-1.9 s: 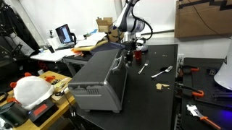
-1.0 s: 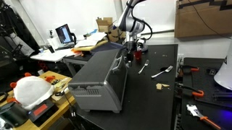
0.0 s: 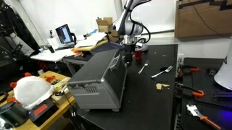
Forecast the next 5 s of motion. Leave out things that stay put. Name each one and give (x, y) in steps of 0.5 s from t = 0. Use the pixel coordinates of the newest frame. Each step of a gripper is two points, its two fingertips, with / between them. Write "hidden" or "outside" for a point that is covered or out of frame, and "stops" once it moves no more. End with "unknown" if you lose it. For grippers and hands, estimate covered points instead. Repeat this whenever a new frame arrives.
gripper: (130, 66)/(129, 67) (131, 65)/(130, 67) (131, 63)/(130, 66) (131, 57)/(130, 59) (131, 56)/(132, 59) (130, 59)/(130, 63) (132, 60)/(132, 61) (130, 61)/(130, 61) (129, 61)/(129, 61) stops

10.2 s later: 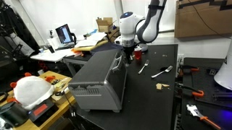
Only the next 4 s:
gripper: (129, 63)/(129, 63) (131, 63)/(131, 63) (137, 62)/(137, 62) (139, 59)/(139, 59) (139, 51)/(139, 52) (138, 43)/(138, 46) (138, 40)/(137, 43) (137, 39)/(135, 41) (135, 35)/(133, 37)

